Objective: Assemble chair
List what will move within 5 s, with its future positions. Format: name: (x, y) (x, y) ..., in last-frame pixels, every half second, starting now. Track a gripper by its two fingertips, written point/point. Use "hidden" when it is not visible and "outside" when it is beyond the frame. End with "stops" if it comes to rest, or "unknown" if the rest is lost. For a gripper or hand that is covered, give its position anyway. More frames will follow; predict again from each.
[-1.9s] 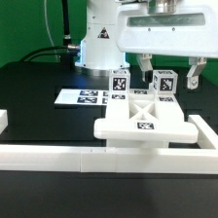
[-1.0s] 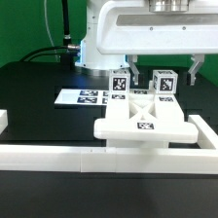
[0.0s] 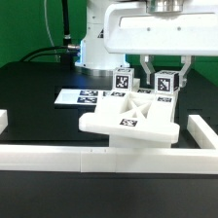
white cube nut with markers: (166, 82) (167, 83) (169, 83) (172, 83) (173, 83) (173, 83) (173, 83) (173, 83) (174, 83) (174, 84) (177, 84)
white chair assembly: (135, 112) (136, 112) (138, 113) (140, 113) (140, 113) (140, 113) (140, 113) (141, 113) (141, 113) (141, 113) (143, 112)
gripper: (157, 84)/(175, 85) (160, 84)/(174, 86) (168, 88)/(175, 91) (164, 85)/(181, 92) (159, 84)/(195, 88) (158, 83)/(200, 85) (154, 82)/(197, 84) (153, 83)/(196, 84) (164, 84)/(184, 84) (165, 83)/(184, 84) (168, 84)/(185, 86)

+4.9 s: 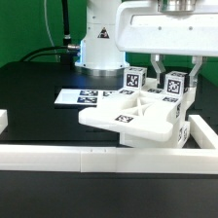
white cube nut with markers: (176, 84) (181, 84) (191, 85) (191, 85) (192, 85) (192, 85) (192, 85) (192, 85) (193, 85) (195, 86) (198, 86)
white chair assembly: (142, 112) (147, 112) (161, 115) (161, 115) (162, 115) (162, 115) (161, 115) (161, 115) (164, 115) (170, 116) (174, 117)
gripper: (168, 84)/(185, 86) (174, 83)/(187, 86) (184, 83)/(189, 86) (183, 80)/(203, 86) (180, 81)/(215, 85) (175, 83)/outside (171, 84)/(215, 83) (183, 83)/(202, 83) (183, 83)/(203, 83) (185, 83)/(202, 84) (187, 83)/(200, 84)

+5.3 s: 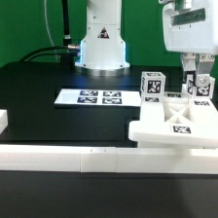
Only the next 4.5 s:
white cube nut with markers: (201, 86) (200, 86) (199, 86) (198, 87) (198, 87) (198, 87) (198, 87) (194, 87) (189, 87) (183, 87)
white chair assembly: (178, 118) (177, 118) (175, 118) (173, 118) (173, 118) (173, 118) (172, 118) (166, 117) (155, 114) (145, 110)
gripper: (192, 83)/(199, 85) (193, 82)/(194, 85) (196, 82)/(194, 86) (197, 75)/(198, 80) (190, 77)/(212, 81) (182, 78)/outside (174, 81)/outside (186, 81)/(206, 82) (182, 81)/(201, 83) (171, 81)/(188, 83)

